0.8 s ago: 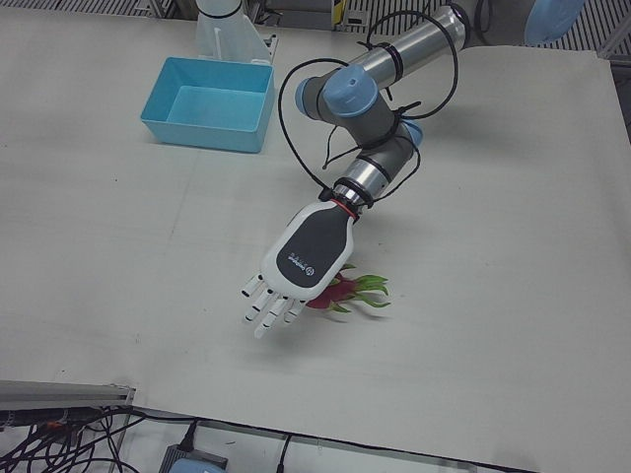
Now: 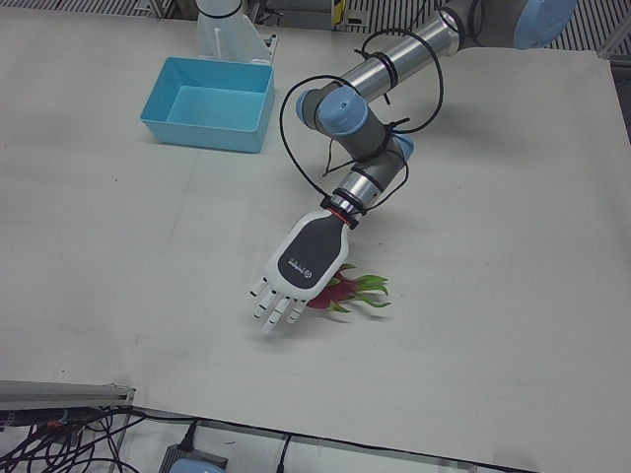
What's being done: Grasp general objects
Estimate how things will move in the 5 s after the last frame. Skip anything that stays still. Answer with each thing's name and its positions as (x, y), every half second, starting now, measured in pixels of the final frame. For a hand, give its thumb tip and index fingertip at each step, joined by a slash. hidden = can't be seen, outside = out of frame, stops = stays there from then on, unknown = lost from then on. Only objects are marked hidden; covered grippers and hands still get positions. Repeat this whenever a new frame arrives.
red dragon fruit with green leaves: (337, 290) (337, 290) (337, 289) (337, 288) (340, 287) (336, 280) (316, 267) (295, 253) (250, 218) (206, 173) (162, 126)
white and black robot hand: (278, 263)/(251, 295) (283, 267)/(259, 299) (288, 271)/(264, 303) (290, 273)/(269, 303) (291, 272)/(274, 303) (288, 267)/(271, 298) (269, 253)/(249, 281) (250, 238)/(227, 263) (206, 193)/(183, 209) (163, 142)/(140, 153) (119, 90)/(95, 97)

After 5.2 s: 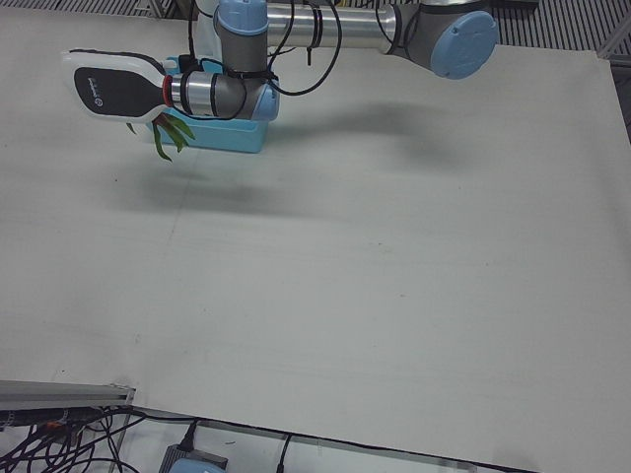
red dragon fruit with green leaves: (141, 104) (155, 88) (169, 72) (182, 67) (193, 68) (192, 78) (191, 89) (190, 95) stops
white and black robot hand: (99, 66)/(75, 71) (117, 47)/(93, 52) (135, 27)/(111, 34) (148, 20)/(125, 25) (158, 21)/(135, 23) (152, 38)/(134, 43) (146, 55)/(133, 64) (151, 107)/(140, 120) (176, 190)/(164, 207) (276, 225)/(265, 259) (377, 260)/(366, 311)

